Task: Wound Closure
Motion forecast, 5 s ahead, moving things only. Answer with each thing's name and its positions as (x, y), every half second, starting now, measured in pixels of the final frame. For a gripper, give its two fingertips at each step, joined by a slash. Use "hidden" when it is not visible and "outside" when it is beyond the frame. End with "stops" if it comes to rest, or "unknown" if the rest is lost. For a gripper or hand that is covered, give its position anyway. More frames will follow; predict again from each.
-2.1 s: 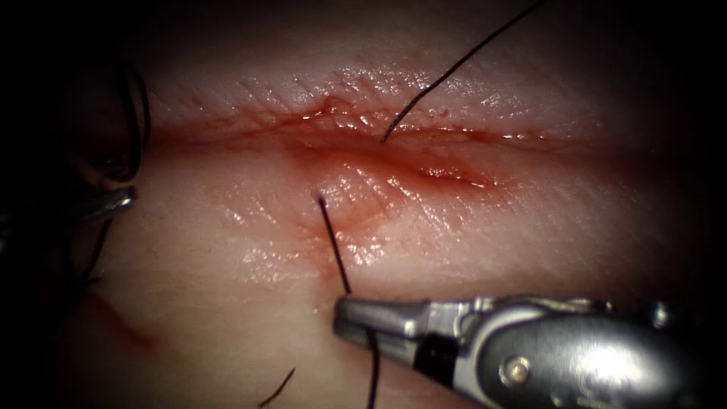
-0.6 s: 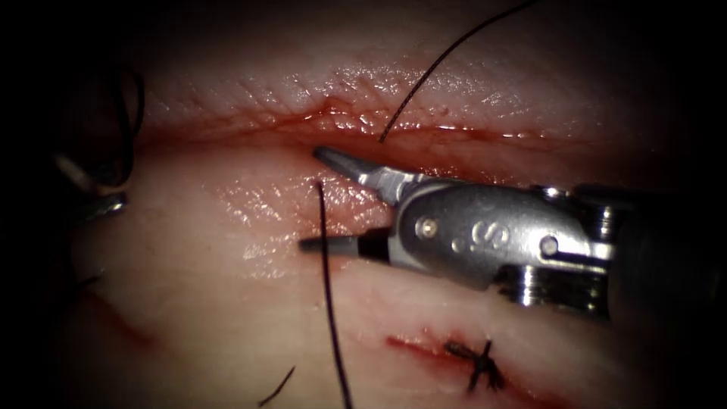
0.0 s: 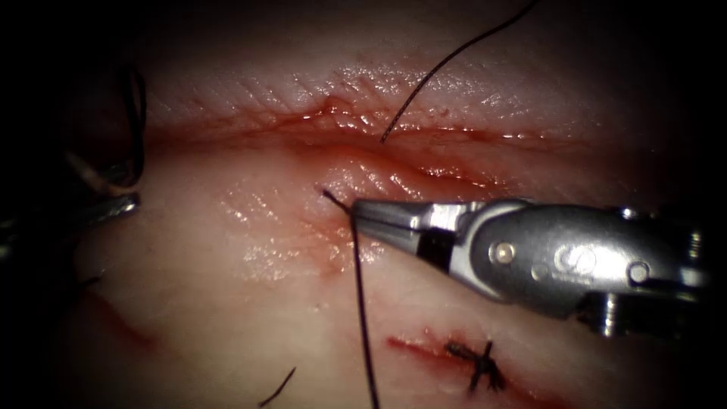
black suture thread: (337, 203) (322, 208) (314, 203) (316, 193) (316, 193) (322, 207) (315, 228) (321, 226) (333, 218) (344, 209) (344, 204)
left gripper: (126, 175)/(139, 201) (126, 174)/(139, 202) (126, 174)/(138, 202) (125, 174)/(137, 202) (120, 177)/(131, 205) (122, 178)/(135, 206) (128, 178)/(141, 207) (155, 173)/(168, 202) (187, 167)/(200, 195) (219, 161)/(233, 187) (217, 166)/(229, 193)
right gripper: (354, 207)/(352, 222) outside outside (320, 240)/(309, 343) (313, 138)/(295, 239) (318, 219)/(313, 252) outside outside outside (437, 44)/(390, 73) (428, 78)/(385, 105)

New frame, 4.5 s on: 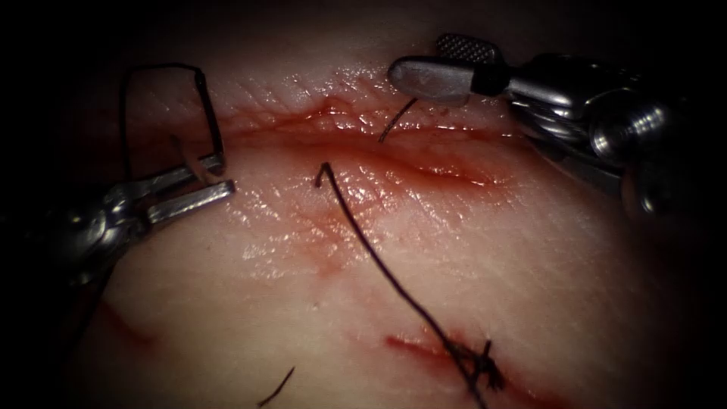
black suture thread: (344, 209) (344, 204) (344, 199) (342, 198) (319, 208) (311, 211) (314, 216) (336, 223) (349, 227) (352, 226) (323, 222)
curved suture needle: (214, 127) (211, 131) (209, 134) (206, 137) (193, 109) (154, 74) (169, 75) (167, 64) (169, 56) (173, 52) (176, 49)
left gripper: (219, 161)/(233, 187) (217, 166)/(229, 193) (215, 170)/(226, 199) (212, 174)/(223, 203) (197, 147)/(208, 174) (181, 94)/(192, 119) (184, 107)/(186, 114) (148, 108)/(203, 230) (269, 170)/(317, 342) (439, 257)/(445, 399) (450, 303)/(447, 365)
right gripper: (437, 44)/(390, 73) (428, 78)/(385, 105) (419, 112)/(381, 136) (383, 101)/(374, 112) (383, 63)/(381, 70) (383, 45)/(381, 52) (377, 48)/(375, 56) (404, 26)/(368, 54) (492, 7)/(452, 44) (545, 8)/(513, 42) (544, 49)/(529, 69)

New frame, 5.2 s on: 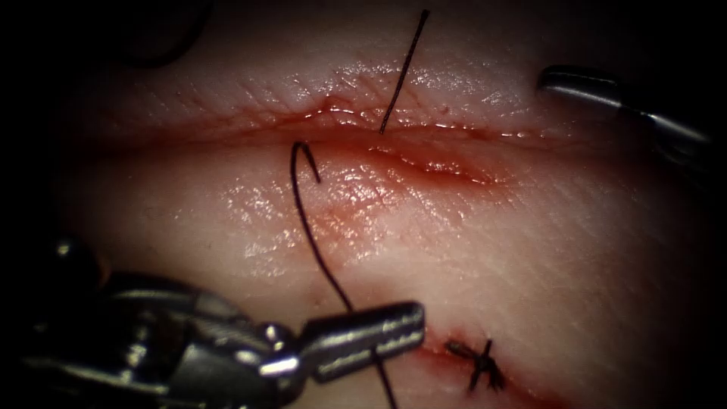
black suture thread: (303, 219) (254, 199) (261, 199) (276, 195) (321, 176) (332, 170) (341, 165) (341, 166) (341, 168) (279, 151) (218, 134)
curved suture needle: (177, 48) (177, 47) (177, 45) (177, 44) (175, 44) (168, 46) (162, 47) (161, 47) (160, 47) (134, 65) (107, 83)
left gripper: (421, 312)/(424, 336) (345, 289)/(347, 312) (338, 301)/(340, 328) (345, 258)/(343, 357) (396, 253)/(373, 407) (371, 256)/(357, 386) (365, 271)/(358, 370) (403, 327)/(397, 385) (429, 381)/(426, 403) (299, 306)/(298, 329) (168, 232)/(170, 255)
right gripper: (542, 73)/(537, 84) (383, 107)/(378, 221) (233, 153)/(247, 266) (240, 180)/(240, 200) (283, 97)/(282, 112) (293, 80)/(292, 96) (302, 67)/(301, 82) (301, 67)/(300, 83) (298, 69)/(296, 85) (326, 73)/(319, 134) (354, 77)/(342, 184)

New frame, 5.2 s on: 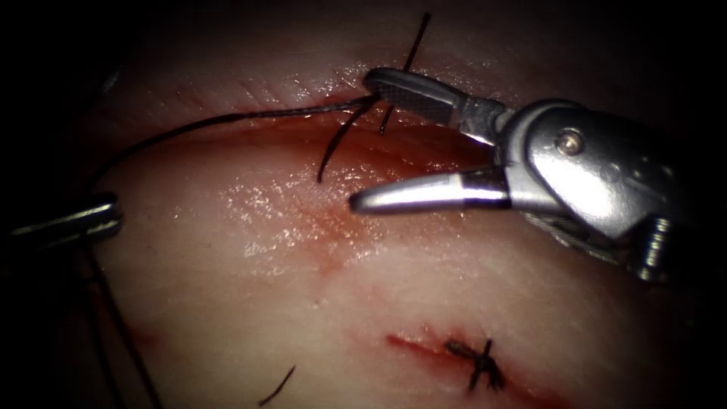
black suture thread: (193, 127) (177, 115) (156, 104) (166, 115) (250, 145) (274, 170) (253, 176) (233, 173) (247, 159) (247, 165) (246, 177)
curved suture needle: (97, 91) (95, 93) (93, 96) (90, 103) (89, 107) (88, 109) (86, 111) (87, 115) (93, 127) (99, 148) (88, 188)
left gripper: (116, 202)/(119, 225) (113, 205)/(117, 228) (119, 190)/(122, 214) (180, 131)/(184, 153) (271, 119)/(275, 135) (301, 145)/(304, 165) (292, 117)/(293, 141) (275, 69)/(276, 93) (260, 0)/(264, 9) (260, 2)/(261, 18) (262, 26)/(263, 42)
right gripper: (366, 78)/(351, 203) (341, 35)/(332, 95) (312, 15)/(309, 26) (278, 65)/(277, 81) (254, 76)/(252, 94) (241, 19)/(217, 106) (249, 23)/(224, 122) (252, 48)/(233, 141) (227, 69)/(216, 172) (218, 124)/(222, 198) (227, 169)/(230, 197)

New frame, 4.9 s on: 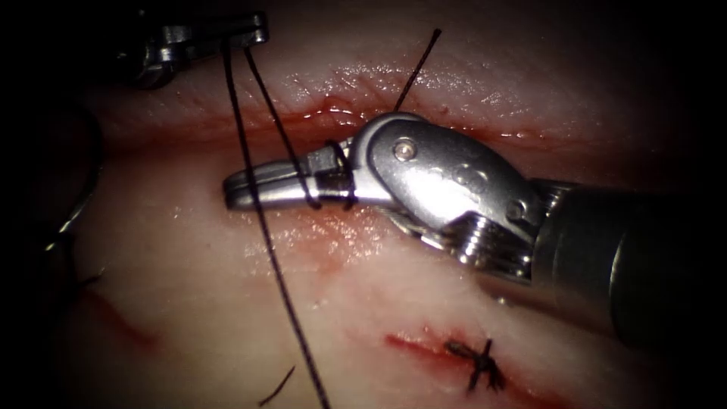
black suture thread: (250, 176) (229, 182) (237, 187) (249, 193) (287, 202) (309, 209) (323, 216) (326, 224) (327, 223) (325, 227) (334, 239)
curved suture needle: (89, 187) (87, 189) (86, 186) (82, 207) (91, 203) (86, 218) (83, 228) stops
left gripper: (265, 20)/(266, 36) (251, 49)/(252, 67) (273, 81)/(275, 97) (278, 116)/(281, 134) (304, 134)/(307, 152) (315, 148)/(317, 166) (328, 164)/(330, 183) (343, 183)/(345, 202) (347, 181)/(350, 200) (346, 192)/(348, 211) (358, 239)/(358, 260)
right gripper: (224, 183)/(227, 201) (239, 115)/(243, 180) (235, 102)/(239, 173) (266, 75)/(262, 143) (283, 83)/(277, 150) (292, 88)/(274, 151) (298, 95)/(275, 158) (300, 106)/(281, 172) (305, 104)/(291, 166) (311, 100)/(299, 160) (329, 80)/(316, 131)

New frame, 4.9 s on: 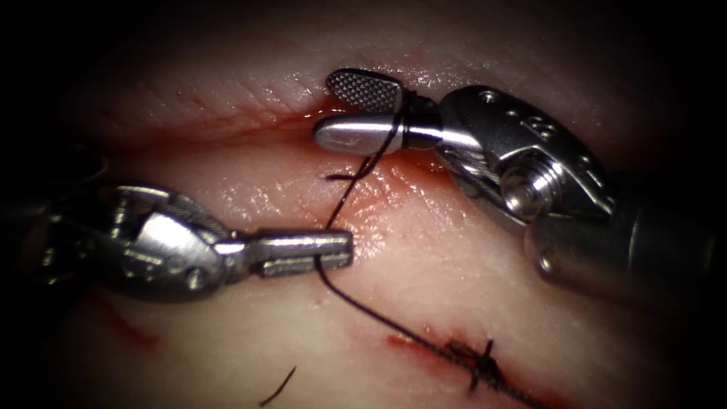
black suture thread: (329, 239) (351, 239) (353, 230) (354, 227) (354, 227) (330, 224) (304, 207) (290, 165) (333, 170) (358, 164) (398, 153)
curved suture needle: (83, 229) (84, 229) (84, 229) (84, 229) (84, 229) (84, 229) (85, 227) (87, 218) (93, 216) (102, 232) hidden
left gripper: (352, 239)/(352, 259) (381, 243)/(379, 264) (379, 206)/(379, 225) (377, 189)/(376, 208) (375, 186)/(373, 205) (347, 200)/(347, 219) (294, 141)/(294, 158) (287, 13)/(287, 31) outside outside outside
right gripper: (327, 80)/(315, 132) (335, 81)/(320, 128) (382, 81)/(357, 124) (402, 97)/(367, 131) (390, 98)/(344, 125) (378, 91)/(357, 106) (362, 81)/(360, 89) (338, 109)/(335, 118) (350, 139)/(338, 147) (345, 158)/(330, 167) (337, 191)/(319, 200)

